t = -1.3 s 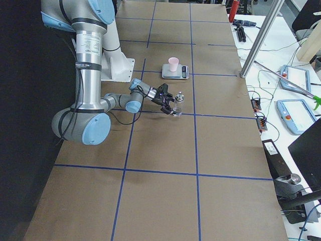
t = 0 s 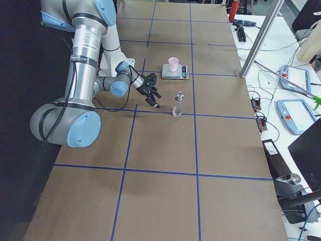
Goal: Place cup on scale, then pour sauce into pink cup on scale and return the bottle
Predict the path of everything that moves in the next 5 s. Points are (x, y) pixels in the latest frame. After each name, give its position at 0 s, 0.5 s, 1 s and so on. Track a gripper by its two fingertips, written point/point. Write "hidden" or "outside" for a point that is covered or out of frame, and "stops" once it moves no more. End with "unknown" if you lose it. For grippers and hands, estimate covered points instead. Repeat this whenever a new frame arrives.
robot's right gripper: (160, 98)/(159, 107) (154, 92)/(152, 100) (158, 85)/(159, 93) (166, 90)/(169, 99) (174, 119)/(180, 133) (166, 144)/(171, 161) (166, 160)/(171, 178) (170, 163)/(172, 181) (171, 159)/(173, 177) (173, 156)/(175, 174) (176, 155)/(177, 173)

